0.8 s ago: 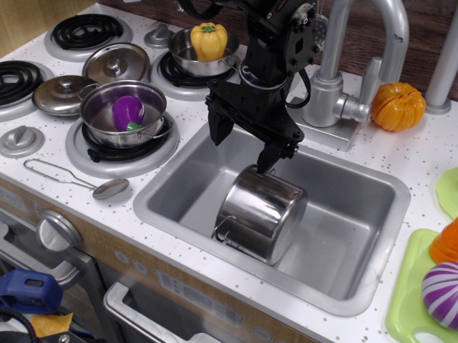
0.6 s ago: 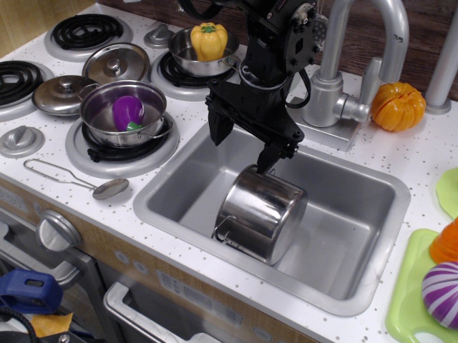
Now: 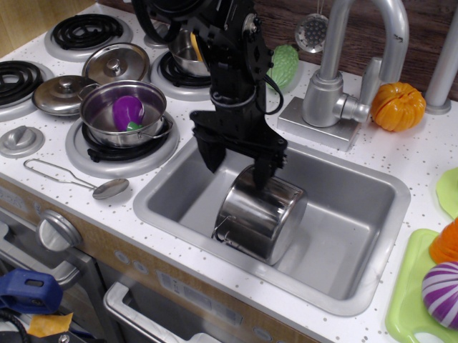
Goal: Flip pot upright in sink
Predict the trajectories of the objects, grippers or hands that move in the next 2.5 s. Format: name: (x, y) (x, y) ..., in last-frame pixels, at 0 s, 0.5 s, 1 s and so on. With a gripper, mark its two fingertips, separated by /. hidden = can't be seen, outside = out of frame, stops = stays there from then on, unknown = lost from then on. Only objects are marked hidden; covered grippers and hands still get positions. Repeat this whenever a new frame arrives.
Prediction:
tall stainless steel pot: (260, 214) (265, 216) (279, 214) (289, 213) (297, 220) (303, 226)
black robot gripper: (213, 171)/(260, 188) (233, 186)/(280, 194) (264, 186)/(311, 183) (281, 185)/(329, 177) (299, 193)/(323, 187) (320, 204)/(331, 201)

